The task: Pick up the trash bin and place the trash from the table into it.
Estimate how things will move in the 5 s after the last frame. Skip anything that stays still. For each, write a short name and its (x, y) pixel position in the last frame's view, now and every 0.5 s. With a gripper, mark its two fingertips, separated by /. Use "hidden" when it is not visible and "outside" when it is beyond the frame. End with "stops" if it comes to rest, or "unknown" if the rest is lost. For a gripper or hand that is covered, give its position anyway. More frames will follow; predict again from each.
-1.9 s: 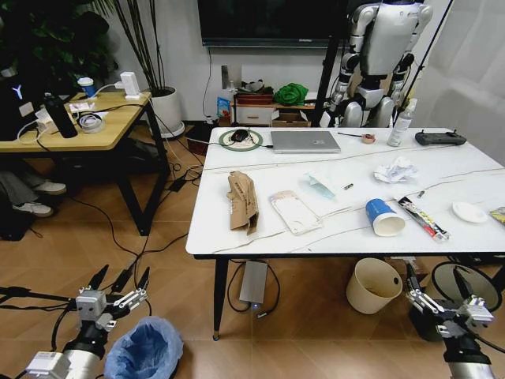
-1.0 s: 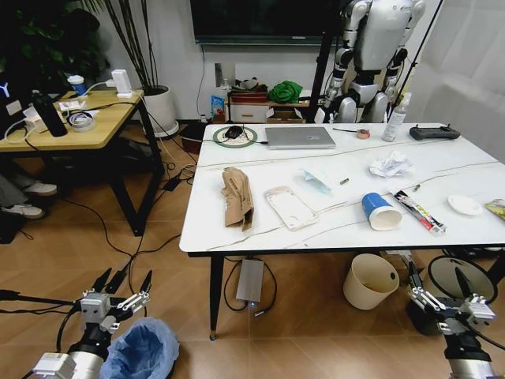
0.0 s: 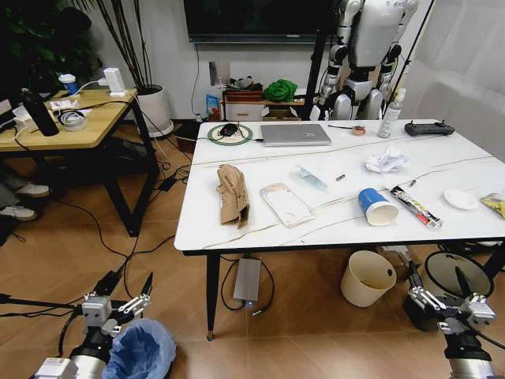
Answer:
trash bin with blue liner: (138, 358) (136, 355) (134, 353) (132, 352) (130, 350) (126, 349) (123, 347) (119, 346) (116, 344) (113, 342) (110, 340)
brown paper bag: (234, 195) (233, 190) (233, 185) (233, 179) (232, 172) (232, 166) (232, 159) (231, 152) (231, 144) (230, 137) (230, 129)
robot's left gripper: (112, 274)/(149, 275) (113, 274)/(149, 275) (114, 274)/(150, 276) (116, 275)/(152, 276) (116, 276)/(152, 277) (117, 276)/(153, 278) (117, 278)/(153, 279) (116, 280)/(152, 282) (114, 282)/(150, 283) (110, 290)/(146, 288) (107, 300)/(144, 298)
robot's right gripper: (455, 269)/(415, 266) (456, 269)/(416, 265) (456, 269)/(416, 265) (456, 269)/(416, 265) (457, 268)/(417, 264) (458, 269)/(417, 264) (458, 269)/(418, 265) (456, 268)/(416, 263) (445, 269)/(406, 266) (420, 264)/(383, 266) (416, 263)/(380, 265)

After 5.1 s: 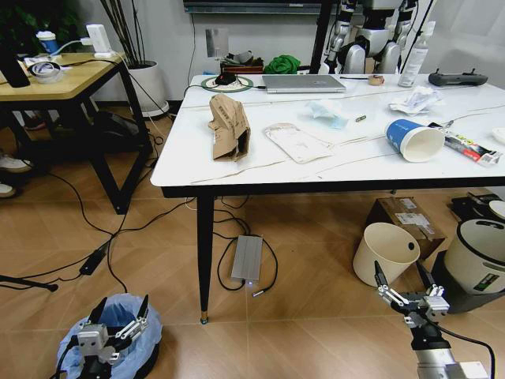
brown paper bag: (230, 128) (230, 118) (229, 109) (229, 104) (232, 102) (235, 102) stops
robot's left gripper: (107, 300)/(144, 297) (109, 292)/(146, 290) (106, 296)/(142, 294) (106, 304)/(144, 300) (105, 306)/(143, 302) (105, 306)/(143, 302) (83, 313)/(122, 304) (46, 334)/(89, 320) (40, 349)/(80, 333) (50, 351)/(84, 335) (59, 351)/(79, 342)
robot's right gripper: (415, 263)/(379, 265) (419, 275)/(382, 275) (410, 272)/(374, 273) (411, 267)/(375, 269) (409, 264)/(374, 265) (411, 264)/(375, 264) (403, 266)/(368, 266) (388, 277)/(355, 274) stops

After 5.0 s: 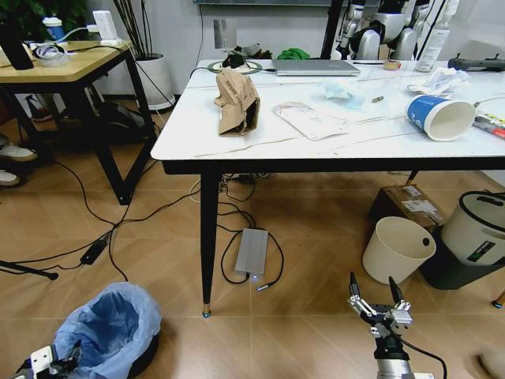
trash bin with blue liner: (107, 334) (107, 337) (117, 337) (165, 331) (193, 332) (215, 326) (223, 325) (231, 324) stops
brown paper bag: (238, 103) (238, 103) (238, 103) (238, 103) (238, 103) (238, 103) (238, 106) (238, 111) (238, 122) (238, 130) (239, 138)
robot's left gripper: (59, 351)/(79, 342) (70, 348)/(70, 348) (80, 343)/(80, 343) (125, 320)/(125, 320) (156, 315)/(156, 315) (173, 307)/(173, 307) (183, 309)/(183, 309) (187, 307)/(187, 307) stops
robot's right gripper: (388, 279)/(355, 276) (391, 278)/(358, 275) (391, 279)/(358, 277) (400, 284)/(364, 282) (399, 287)/(363, 286) (404, 291)/(367, 290) (404, 294)/(367, 294) stops

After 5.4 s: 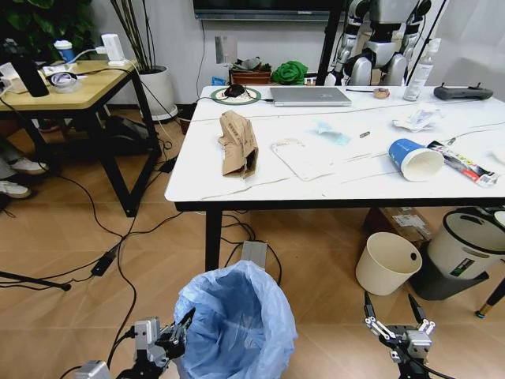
brown paper bag: (239, 144) (239, 152) (239, 159) (240, 166) (240, 172) (240, 178) (240, 184) (240, 190) (240, 195) (240, 200) (240, 205)

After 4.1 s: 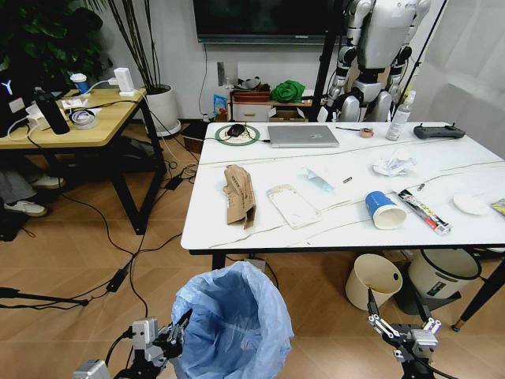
trash bin with blue liner: (232, 325) (232, 327) (233, 328) (227, 330) (225, 330) (238, 328) (223, 347) (210, 346) (203, 349) (201, 344) (201, 341)
robot's left gripper: (189, 312)/(189, 312) (189, 313)/(189, 312) (189, 314)/(189, 314) (184, 316)/(184, 316) (182, 315)/(182, 315) (193, 312)/(193, 312) (177, 330)/(178, 330) (167, 333)/(167, 333) (159, 337)/(159, 337) (158, 333)/(158, 333) (159, 330)/(159, 330)
robot's right gripper: (412, 294)/(373, 293) (412, 293)/(373, 292) (413, 293)/(374, 292) (432, 285)/(390, 282) (439, 285)/(396, 281) (472, 247)/(426, 238) (415, 204)/(378, 202) (348, 194)/(322, 197) (289, 192)/(262, 193) (270, 210)/(243, 208) (257, 214)/(231, 211)

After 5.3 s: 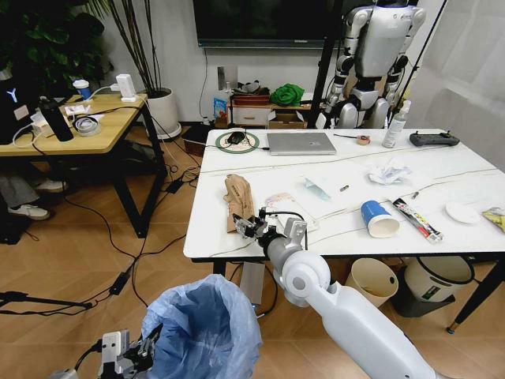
trash bin with blue liner: (201, 339) (203, 339) (212, 338) (221, 336) (222, 334) (214, 335) (212, 335) (213, 331) (214, 331) (217, 329) (221, 326)
brown paper bag: (240, 206) (232, 207) (240, 181) (238, 172) (202, 225) (195, 255) (206, 260) (225, 244) (232, 262) (236, 269) (241, 271)
robot's left gripper: (159, 327)/(159, 327) (160, 326)/(160, 326) (165, 327)/(165, 327) (178, 326)/(178, 326) (177, 321)/(177, 321) (167, 319)/(167, 319) (167, 321)/(167, 320) (168, 321)/(168, 321) (170, 320)/(170, 320) (172, 319)/(172, 319) (176, 312)/(176, 312)
robot's right gripper: (253, 218)/(236, 216) (248, 216)/(244, 216) (270, 198)/(270, 198) (279, 181)/(279, 182) (246, 238)/(246, 239) (243, 264)/(243, 264) (263, 251)/(263, 251) (278, 238)/(278, 238) (285, 252)/(285, 252) (275, 260)/(275, 260) (289, 258)/(289, 258)

